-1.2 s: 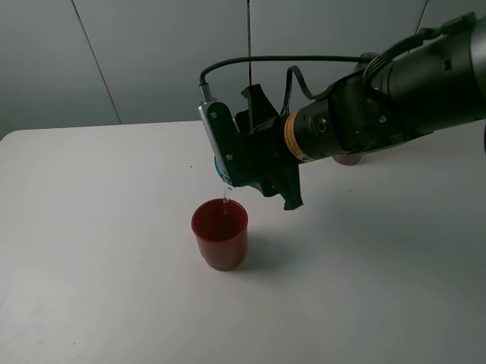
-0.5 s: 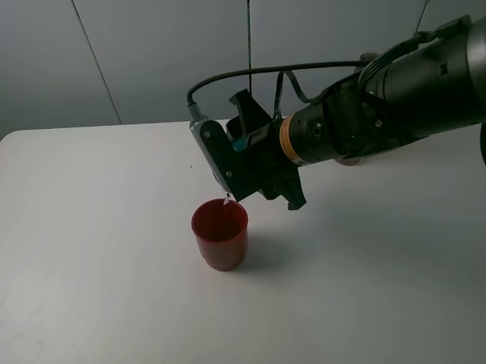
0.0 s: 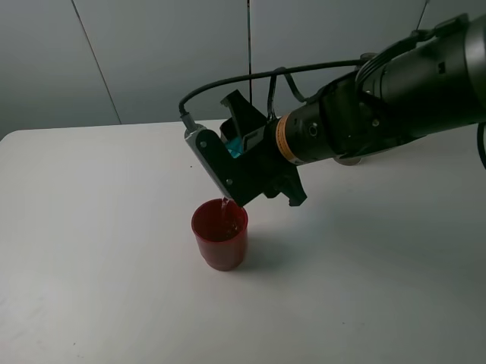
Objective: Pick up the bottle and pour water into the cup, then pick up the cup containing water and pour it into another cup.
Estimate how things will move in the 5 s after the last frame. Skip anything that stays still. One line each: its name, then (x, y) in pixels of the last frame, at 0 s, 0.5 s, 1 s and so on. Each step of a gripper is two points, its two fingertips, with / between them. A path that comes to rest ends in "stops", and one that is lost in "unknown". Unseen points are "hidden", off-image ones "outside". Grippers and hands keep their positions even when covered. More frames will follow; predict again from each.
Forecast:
teal translucent cup: (233, 163) (229, 164) (226, 165) (222, 166) (220, 168) (216, 165) (205, 142) (235, 102) (246, 132) (257, 161) (259, 165)
black robot gripper: (250, 182)/(218, 140) (247, 178)/(211, 143) (245, 173)/(204, 145) (243, 170)/(198, 147) (242, 167)/(196, 150) (237, 168)/(195, 145) (215, 166)/(201, 120) (212, 123)/(237, 99) (224, 147)/(247, 125) (236, 171)/(256, 151) (233, 172)/(259, 145)

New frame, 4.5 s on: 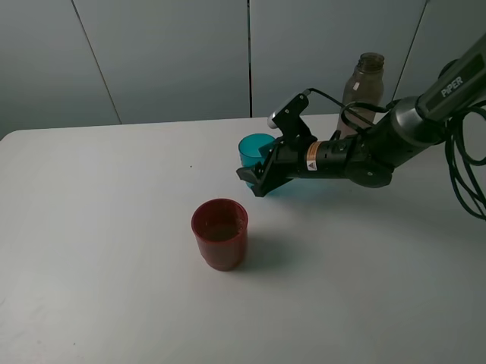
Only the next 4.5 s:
black robot gripper: (237, 172)/(257, 152) (233, 172)/(259, 145) (231, 139)/(260, 114) (250, 125)/(255, 118) (332, 127)/(336, 120) outside outside outside outside outside

